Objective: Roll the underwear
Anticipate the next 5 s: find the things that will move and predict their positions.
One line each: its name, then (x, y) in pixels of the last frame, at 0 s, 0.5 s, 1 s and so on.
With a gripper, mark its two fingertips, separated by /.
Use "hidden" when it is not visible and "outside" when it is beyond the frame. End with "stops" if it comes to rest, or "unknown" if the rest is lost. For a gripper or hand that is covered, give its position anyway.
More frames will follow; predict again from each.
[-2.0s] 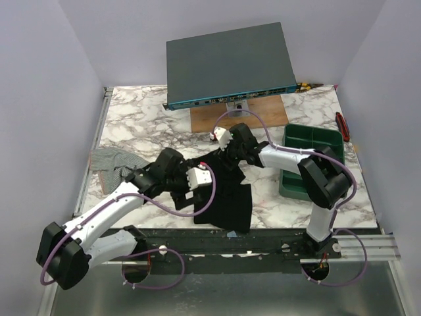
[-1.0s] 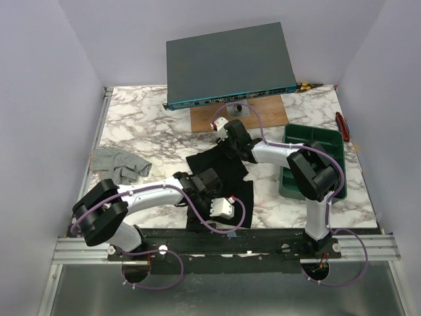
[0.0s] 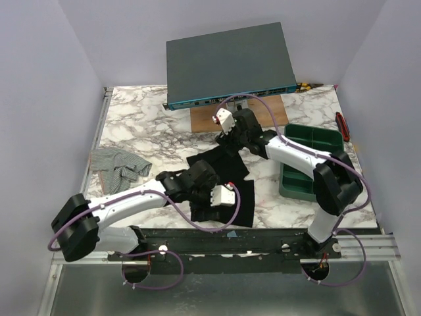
robot's left gripper: (209, 194)/(208, 218) (181, 171)/(190, 194) (178, 164)/(189, 185) (179, 164)/(189, 185) (177, 163)/(188, 184) (177, 173)/(186, 195) (194, 189)/(197, 212) (206, 199)/(206, 220) (209, 203)/(208, 219) (206, 211)/(206, 217) (204, 218)/(204, 218)
robot's right gripper: (225, 147)/(235, 134) (242, 186)/(246, 169) (248, 230)/(243, 213) (248, 232)/(244, 217) (246, 226)/(246, 224) (242, 215)/(242, 215) (242, 198)/(242, 198) (243, 195)/(243, 195) (243, 193)/(243, 193) (244, 192)/(244, 192) (244, 202)/(244, 202)

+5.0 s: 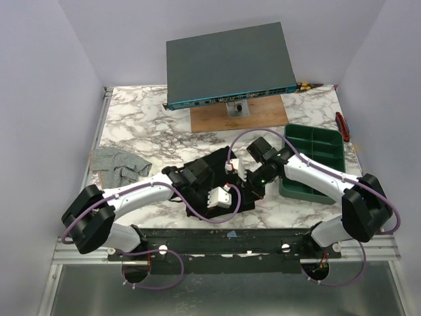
black underwear: (220, 183) (219, 179) (216, 174) (216, 169) (216, 163) (224, 156) (236, 156) (241, 156) stops
robot's left gripper: (204, 218)/(204, 218) (202, 205)/(202, 205) (194, 185)/(195, 185) (190, 174)/(190, 175) (196, 171)/(196, 173) (189, 131)/(193, 138) (210, 156)/(220, 175) (219, 146)/(231, 163) (227, 146)/(234, 163) (234, 148)/(239, 163) (234, 152)/(238, 165)
robot's right gripper: (244, 202)/(244, 202) (239, 174)/(239, 174) (230, 156)/(230, 156) (225, 149)/(225, 149) (235, 146)/(235, 146) (241, 118)/(241, 118) (240, 131)/(240, 131) (241, 124)/(241, 124) (248, 126)/(248, 126) (251, 127)/(251, 127) (253, 126)/(253, 126)

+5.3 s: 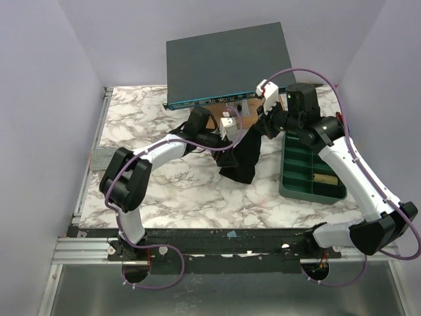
black underwear: (243, 157) (244, 159) (245, 160) (246, 159) (246, 159) (247, 160) (243, 152) (237, 140) (240, 142) (238, 137) (241, 137)
robot's left gripper: (234, 150)/(239, 164) (238, 156)/(240, 166) (237, 146)/(240, 152) (235, 146)/(240, 159) (242, 156)/(243, 164) (244, 160)/(244, 162) (231, 149)/(231, 150) (211, 123)/(211, 123) (209, 124)/(209, 125) (207, 109)/(208, 113) (205, 135)/(206, 138)
robot's right gripper: (255, 125)/(255, 125) (255, 126)/(255, 126) (258, 128)/(258, 128) (260, 128)/(260, 128) (262, 130)/(262, 130) (264, 129)/(264, 129) (266, 125)/(266, 125) (268, 113)/(268, 113) (270, 115)/(270, 115) (265, 105)/(265, 105) (259, 131)/(259, 131)

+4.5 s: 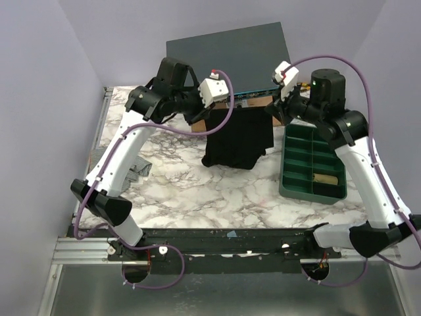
black underwear: (238, 138) (241, 134) (242, 174) (241, 178) (240, 179) (238, 181) (240, 175) (240, 172) stops
robot's left gripper: (207, 112)/(208, 116) (205, 127)/(206, 130) (216, 195)/(216, 198) (216, 208)/(215, 209) (211, 208)/(211, 209) (209, 213)/(209, 213) (212, 171)/(212, 171) (208, 161)/(208, 161) (207, 158)/(207, 158) (206, 155)/(209, 159) (196, 150)/(209, 164)
robot's right gripper: (266, 107)/(266, 107) (260, 123)/(260, 123) (265, 190)/(265, 190) (265, 194)/(265, 194) (264, 194)/(264, 194) (263, 191)/(263, 191) (261, 159)/(261, 159) (257, 147)/(257, 147) (254, 146)/(254, 146) (252, 153)/(257, 142) (254, 161)/(261, 148)

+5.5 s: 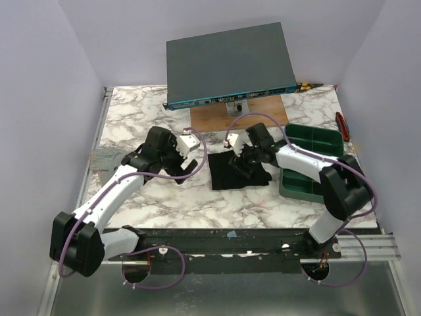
black underwear: (238, 170) (222, 188) (215, 197) stops
robot's left gripper: (176, 157)/(190, 174) (147, 149)/(167, 163) (152, 159)/(169, 171) (177, 170)/(188, 182) (185, 176)/(195, 186) (185, 173)/(197, 183) (185, 172)/(197, 182) (184, 172)/(196, 182) (182, 173)/(194, 184) stops
robot's right gripper: (236, 173)/(241, 161) (214, 196)/(216, 182) (214, 183)/(220, 168) (230, 177)/(237, 164) (228, 181)/(234, 170) (237, 178)/(244, 163) (241, 203)/(246, 186) (247, 205)/(251, 188) (238, 197)/(242, 179) (236, 215)/(238, 196) (235, 207)/(236, 188)

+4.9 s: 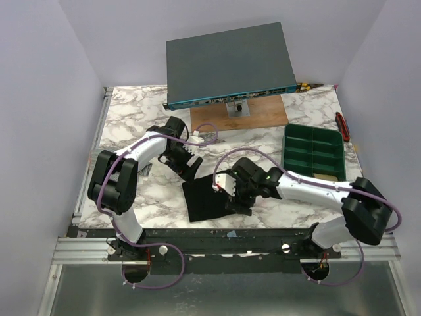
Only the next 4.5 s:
robot's left gripper: (181, 172)/(193, 183) (180, 172)/(192, 183) (180, 172)/(192, 183) (175, 168)/(188, 179) (178, 177)/(190, 186) (182, 179)/(193, 186) (182, 179)/(193, 185) (184, 176)/(195, 184) (189, 166)/(199, 175) (196, 167)/(206, 176)
robot's right gripper: (237, 212)/(239, 193) (235, 209)/(237, 190) (235, 212)/(238, 193) (228, 191)/(233, 172) (228, 177)/(237, 164) (224, 178)/(230, 169) (225, 176)/(226, 174) (228, 176)/(228, 176) (232, 176)/(232, 176) (234, 175)/(234, 175)

